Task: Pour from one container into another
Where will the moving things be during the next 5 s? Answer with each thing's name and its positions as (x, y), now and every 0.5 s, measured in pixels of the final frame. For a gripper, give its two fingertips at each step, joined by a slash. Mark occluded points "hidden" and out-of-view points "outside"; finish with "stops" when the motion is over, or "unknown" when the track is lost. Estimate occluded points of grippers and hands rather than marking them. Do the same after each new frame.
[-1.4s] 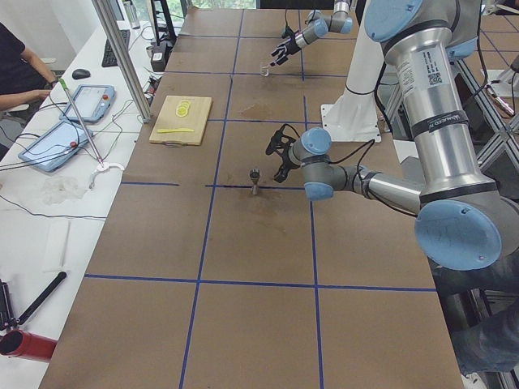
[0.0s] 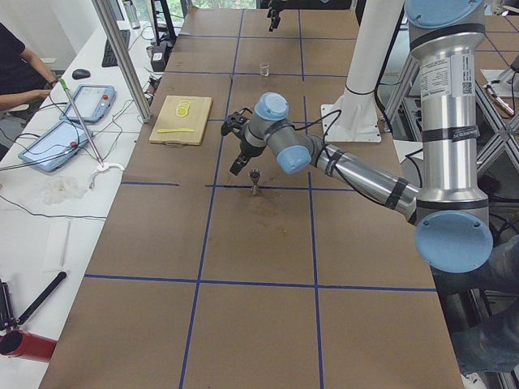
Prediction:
robot's left gripper: (228, 174)/(243, 157) (185, 195)/(203, 177) (190, 245)/(206, 220) (203, 268)/(216, 241) (208, 279)/(218, 252) (211, 279)/(217, 251) (211, 279)/(217, 250) (210, 278)/(216, 249) (209, 275)/(215, 247) stops
robot's right gripper: (269, 29)/(267, 17) (256, 9)/outside (257, 3)/outside (259, 4)/outside stops

